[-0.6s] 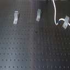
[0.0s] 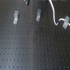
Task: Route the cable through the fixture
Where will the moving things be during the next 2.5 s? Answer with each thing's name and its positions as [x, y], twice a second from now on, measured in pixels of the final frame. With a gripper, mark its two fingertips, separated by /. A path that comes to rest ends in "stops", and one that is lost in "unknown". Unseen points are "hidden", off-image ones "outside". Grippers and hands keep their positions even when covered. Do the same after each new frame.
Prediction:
white cable: [54, 18] [51, 16] [48, 16] [49, 19] [49, 20] [48, 19]
robot gripper: outside [40, 1]/[41, 0] [37, 4]/[37, 3] [37, 10]/[37, 9] [36, 11]/[37, 10] [35, 11]/[36, 10]

